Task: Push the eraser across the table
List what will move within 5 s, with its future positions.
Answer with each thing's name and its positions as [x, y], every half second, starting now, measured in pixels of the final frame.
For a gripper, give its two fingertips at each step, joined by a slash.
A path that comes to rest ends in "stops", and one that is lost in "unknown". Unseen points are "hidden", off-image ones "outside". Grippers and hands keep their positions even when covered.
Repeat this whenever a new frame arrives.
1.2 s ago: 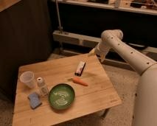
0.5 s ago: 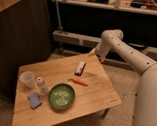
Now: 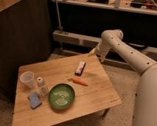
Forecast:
white and black eraser: [80, 69] [80, 69] [80, 69] [80, 69] [80, 69] [80, 69] [80, 69] [78, 68] [74, 68] [66, 69] [63, 68]
robot's right gripper: [100, 60]/[88, 56] [100, 60]/[88, 56] [99, 60]/[88, 56] [93, 65]/[90, 63] [89, 67]/[88, 67] [87, 67]/[86, 67] [85, 67]/[84, 67] [81, 67]/[81, 67] [76, 67]/[75, 67] [69, 69]/[68, 68] [67, 69]/[67, 69]

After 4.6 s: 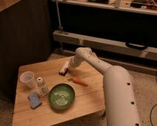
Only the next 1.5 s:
white and black eraser: [65, 69] [63, 68] [57, 67] [49, 66]
robot's right gripper: [68, 69]/[67, 68] [67, 69]/[66, 69] [58, 67]/[57, 67] [50, 67]/[49, 67]

